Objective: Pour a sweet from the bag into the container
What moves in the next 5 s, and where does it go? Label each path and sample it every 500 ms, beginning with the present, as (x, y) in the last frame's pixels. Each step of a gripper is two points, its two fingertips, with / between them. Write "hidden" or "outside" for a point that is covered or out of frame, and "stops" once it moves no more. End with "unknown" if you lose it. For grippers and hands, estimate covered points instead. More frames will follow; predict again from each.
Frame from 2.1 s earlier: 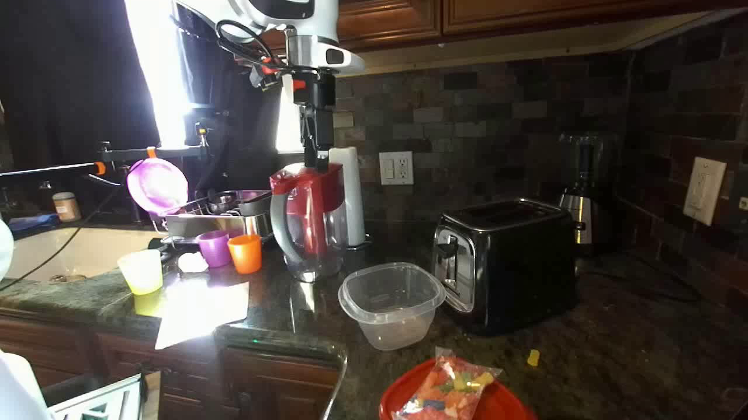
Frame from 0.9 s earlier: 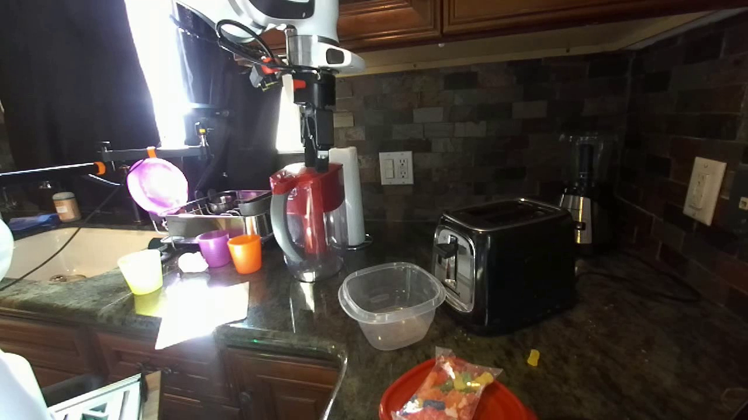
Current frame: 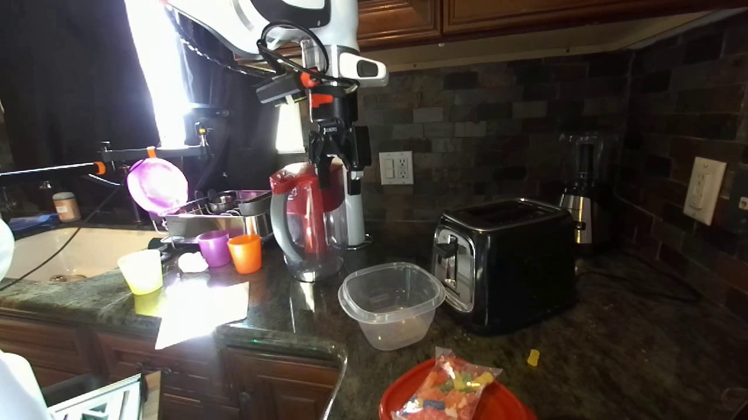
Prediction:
gripper: (355, 194)/(327, 190) (366, 217)/(327, 209) (365, 217)/(326, 209) (383, 228)/(338, 221) (411, 263)/(353, 251) (445, 310)/(381, 292) (451, 321)/(386, 302) (452, 338)/(387, 314) (462, 363)/(395, 330) (470, 382)/(400, 345) (480, 396)/(410, 356)

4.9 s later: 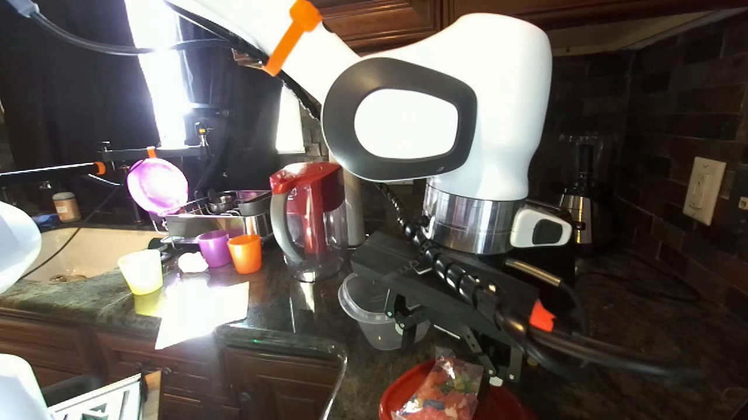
clear bag of sweets: (448, 392) (448, 392) (448, 392) (447, 392) (445, 392) (451, 392) (451, 385) (445, 380) (444, 374) (449, 361) (451, 326)
gripper: (479, 395)/(409, 355) (485, 406)/(418, 362) (493, 408)/(434, 368) (482, 407)/(461, 392) (478, 399)/(476, 398) (481, 376)/(479, 376) (473, 358)/(472, 358) (460, 355)/(459, 354) (453, 344)/(451, 344) (457, 335)/(456, 335) (457, 294)/(456, 293)

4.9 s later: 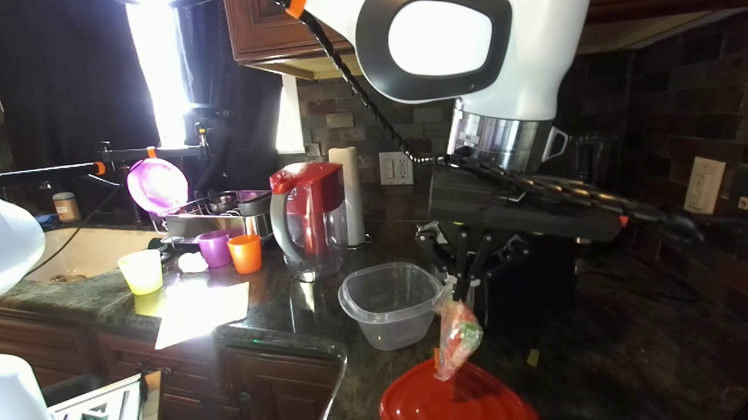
clear bag of sweets: (456, 331) (423, 292) (399, 277) (395, 285) (401, 282) (411, 267) (417, 249) (419, 238) (422, 236) (427, 227) (425, 224)
gripper: (459, 300)/(458, 300) (428, 258)/(427, 258) (397, 248)/(396, 249) (399, 266)/(398, 267) (403, 261)/(402, 261) (409, 239)/(408, 239) (410, 225)/(409, 225) (410, 217)/(409, 217) (412, 214)/(412, 215) (419, 207)/(419, 208) (416, 205)/(416, 206)

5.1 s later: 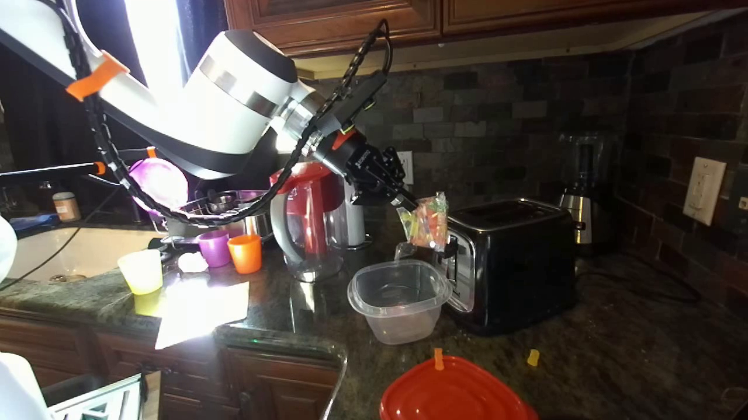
clear bag of sweets: (424, 224) (425, 246) (427, 256) (428, 266) (430, 275) (439, 323) (449, 371) (455, 390) (466, 394) stops
gripper: (416, 205)/(415, 206) (418, 221)/(417, 222) (421, 219)/(420, 220) (424, 218)/(423, 219) (437, 241)/(435, 242) (448, 287)/(447, 287) (458, 336)/(456, 335) (468, 364)/(467, 364) (502, 371)/(461, 355) (536, 340)/(451, 324) (529, 279)/(439, 279)

